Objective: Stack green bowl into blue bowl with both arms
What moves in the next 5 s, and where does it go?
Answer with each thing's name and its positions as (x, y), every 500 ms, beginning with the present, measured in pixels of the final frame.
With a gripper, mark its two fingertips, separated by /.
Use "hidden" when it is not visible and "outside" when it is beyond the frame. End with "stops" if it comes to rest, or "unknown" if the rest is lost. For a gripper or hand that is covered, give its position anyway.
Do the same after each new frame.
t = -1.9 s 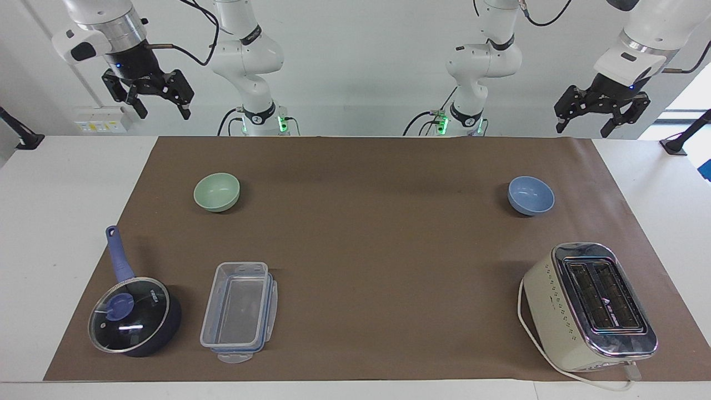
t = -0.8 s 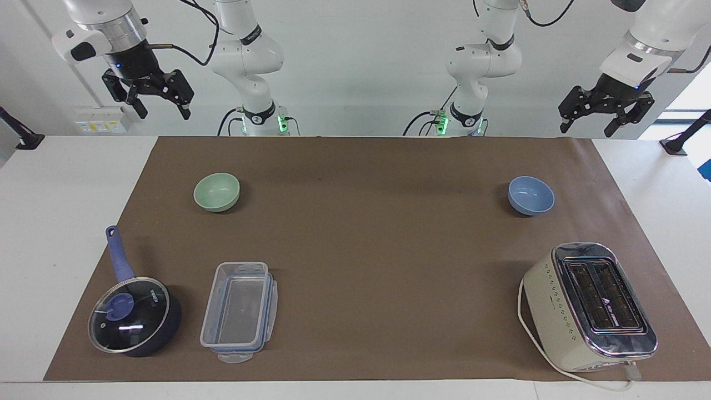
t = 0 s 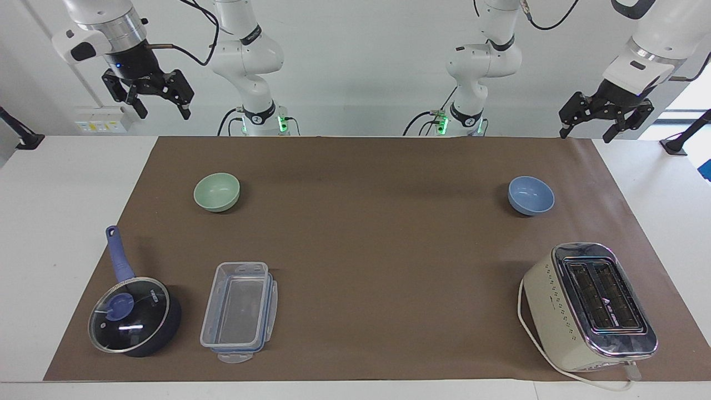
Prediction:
blue bowl: (531, 196) (531, 196) (531, 196) (531, 196) (531, 196) (531, 196) (531, 196) (531, 196) (531, 196) (527, 196) (512, 188)
robot's left gripper: (565, 136)/(605, 139) (563, 135)/(604, 139) (563, 134)/(604, 138) (563, 135)/(603, 139) (561, 139)/(596, 145) (566, 157)/(596, 165) (556, 175)/(582, 184) (551, 190)/(570, 195) (545, 195)/(555, 198) (542, 197)/(543, 198) (536, 194)/(537, 194)

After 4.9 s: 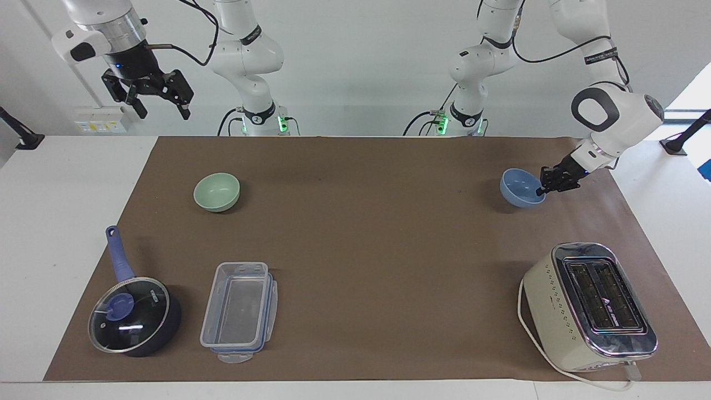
blue bowl: (522, 188) (481, 188) (430, 191) (364, 200) (353, 208) stops
robot's left gripper: (541, 195)/(541, 196) (498, 194)/(499, 194) (421, 203)/(423, 203) (378, 204)/(379, 205) (369, 209)/(382, 210) (384, 207)/(411, 209) (437, 206)/(466, 208) (499, 192)/(532, 196) (561, 150)/(600, 154) (569, 144)/(610, 148) (568, 145)/(610, 149)
robot's right gripper: (146, 116)/(186, 117) (145, 115)/(186, 117) (146, 115)/(186, 117) (146, 115)/(186, 117) (146, 115)/(186, 117) (147, 118)/(187, 119) (146, 132)/(184, 133) (163, 165)/(198, 163) (174, 189)/(204, 185) (182, 192)/(210, 188) (189, 196)/(209, 193)

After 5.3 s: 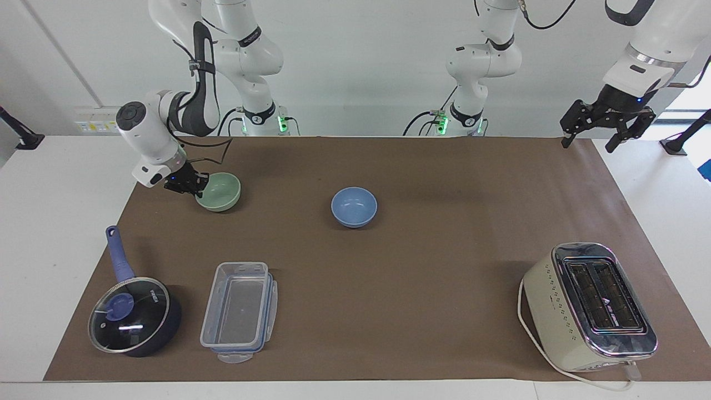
green bowl: (218, 192) (210, 181) (239, 174) (308, 183) (346, 192) (354, 196) (356, 199) stops
robot's right gripper: (197, 196)/(201, 196) (188, 187)/(190, 187) (215, 178)/(217, 178) (288, 189)/(289, 189) (325, 195)/(326, 195) (330, 198)/(332, 198) (334, 202)/(335, 202) stops

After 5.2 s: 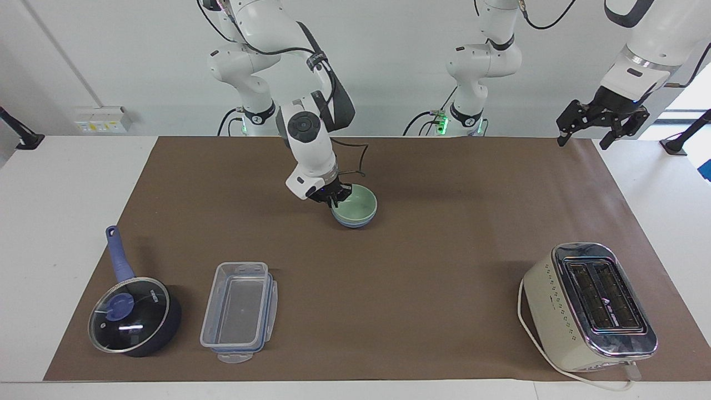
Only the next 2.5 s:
robot's right gripper: (332, 206)/(336, 206) (320, 198)/(347, 196) (270, 192)/(303, 192) (208, 163)/(243, 163) (158, 142)/(192, 144) (120, 108)/(159, 112)

